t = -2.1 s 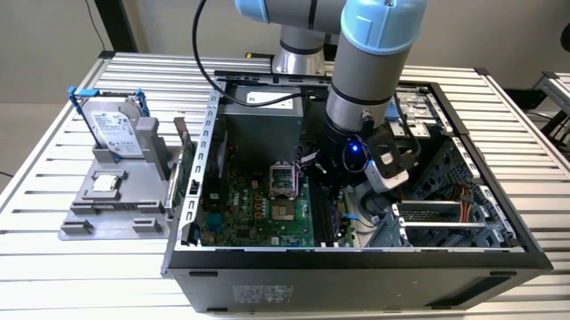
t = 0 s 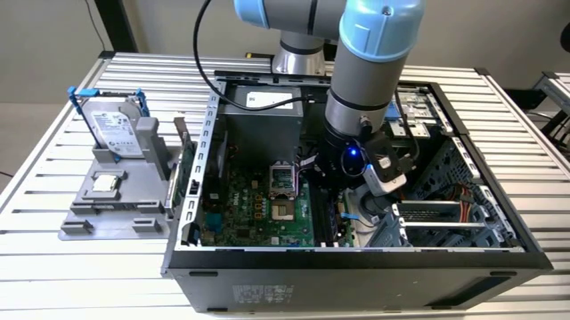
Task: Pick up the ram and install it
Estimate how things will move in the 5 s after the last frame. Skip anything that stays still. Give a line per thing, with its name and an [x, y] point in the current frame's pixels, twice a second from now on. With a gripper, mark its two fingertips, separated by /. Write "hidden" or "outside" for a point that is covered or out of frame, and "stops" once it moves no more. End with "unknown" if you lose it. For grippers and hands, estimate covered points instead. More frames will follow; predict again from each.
gripper: [338, 198]/[322, 197] [355, 195]/[307, 194] [358, 189]/[309, 188] [361, 182]/[310, 181] [334, 186]/[334, 186] [334, 186]/[334, 186] [334, 186]/[334, 186] [334, 185]/[334, 185] [333, 179]/[333, 179] stops

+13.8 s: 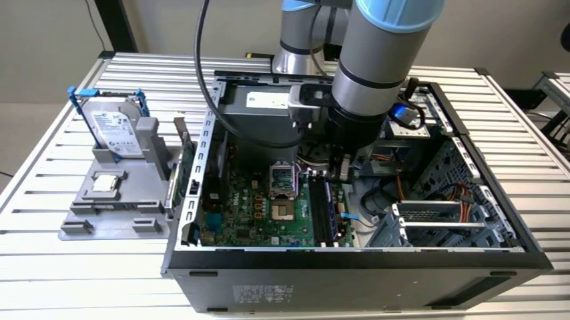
gripper: [331, 180]/[331, 180] [332, 180]/[332, 180] [332, 181]/[332, 181] [333, 186]/[333, 186] [334, 189]/[334, 189] [334, 194]/[334, 194] [334, 196]/[334, 196] [333, 198]/[333, 198] [331, 201]/[331, 201] [330, 203]/[330, 203] [329, 205]/[329, 205]

